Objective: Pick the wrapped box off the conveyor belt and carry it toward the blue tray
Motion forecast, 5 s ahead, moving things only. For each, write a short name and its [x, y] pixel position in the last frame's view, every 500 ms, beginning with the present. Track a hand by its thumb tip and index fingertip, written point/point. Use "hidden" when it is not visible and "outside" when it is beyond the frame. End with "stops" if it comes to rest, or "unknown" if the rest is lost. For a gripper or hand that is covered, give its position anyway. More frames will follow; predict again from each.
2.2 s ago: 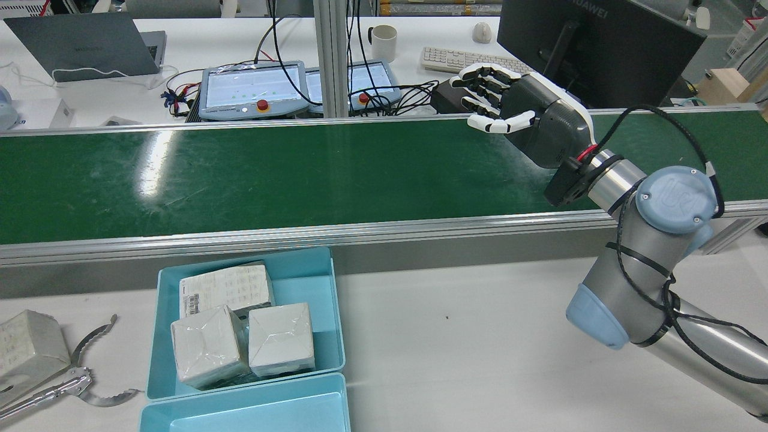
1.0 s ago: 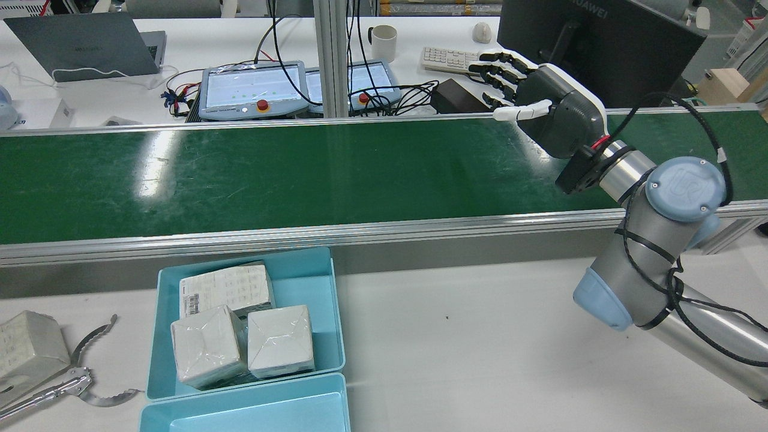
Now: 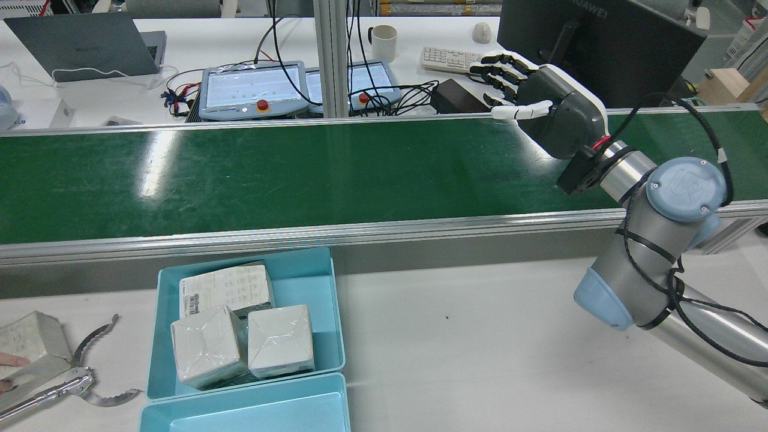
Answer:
white plastic-wrapped box: [19, 359] [0, 358] hidden hidden [1, 164] [3, 155] [9, 148] [23, 146] [38, 144] [52, 143] [67, 143]
five-fingered robot hand: [491, 114]/[466, 68] [491, 114]/[466, 70] [491, 115]/[466, 71] [489, 116]/[466, 74] [494, 105]/[475, 66] [497, 103]/[481, 63] [503, 97]/[485, 56] [508, 95]/[490, 55] [513, 95]/[494, 55] [504, 91]/[485, 50] [498, 88]/[480, 47]

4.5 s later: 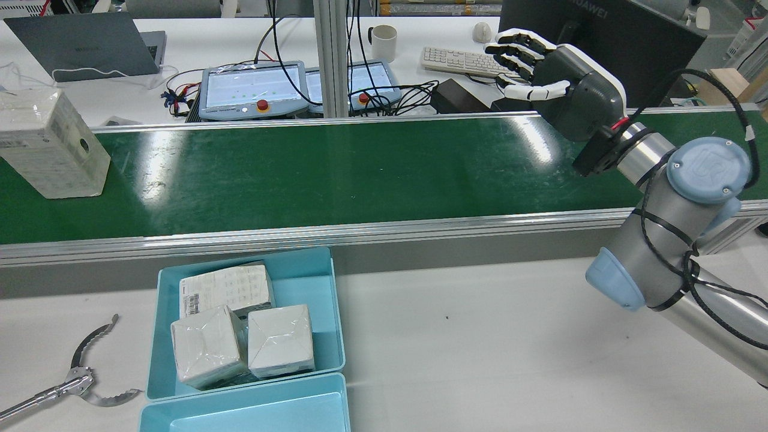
white plastic-wrapped box: [52, 143] [67, 143] [87, 142] [108, 140] [128, 139] [149, 138] [169, 138] [188, 137] [208, 137] [227, 136] [247, 135]
five-fingered robot hand: [504, 91]/[485, 50] [498, 88]/[480, 47] [505, 93]/[486, 54] [513, 90]/[492, 57] [496, 110]/[479, 69] [488, 112]/[469, 73] [478, 112]/[460, 74] [465, 111]/[450, 71] stops

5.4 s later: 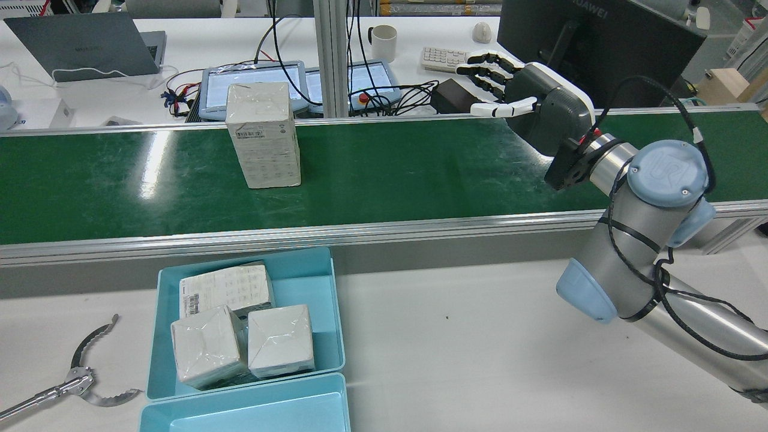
white plastic-wrapped box: [264, 134] [282, 134] [301, 133] [320, 132] [338, 131] [358, 130] [376, 129] [395, 128] [413, 128] [415, 126] [420, 123]
five-fingered robot hand: [470, 109]/[456, 70] [470, 107]/[456, 67] [467, 110]/[452, 69] [459, 121]/[445, 79] [456, 121]/[441, 81] [445, 128]/[432, 88] [436, 133]/[424, 93] [428, 136]/[416, 94] [420, 137]/[409, 96] [408, 137]/[400, 96] [417, 137]/[407, 84]

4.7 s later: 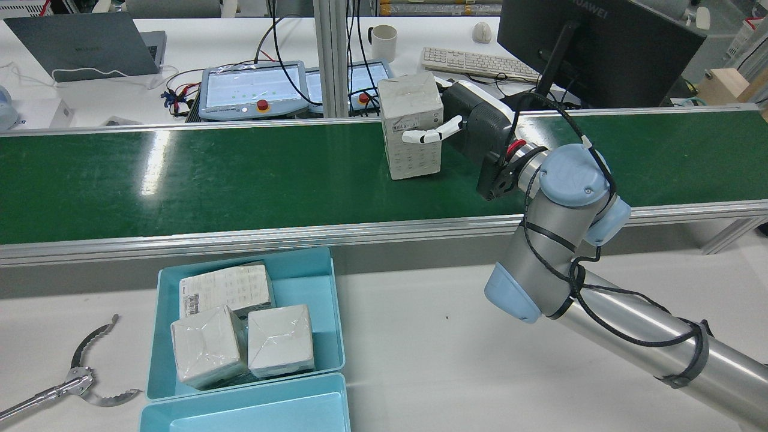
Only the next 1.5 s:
white plastic-wrapped box: [412, 125] [426, 121] [372, 165] [293, 236]
five-fingered robot hand: [403, 137]/[396, 96] [427, 137]/[415, 76] [365, 163]/[357, 102] [287, 263]/[284, 180]

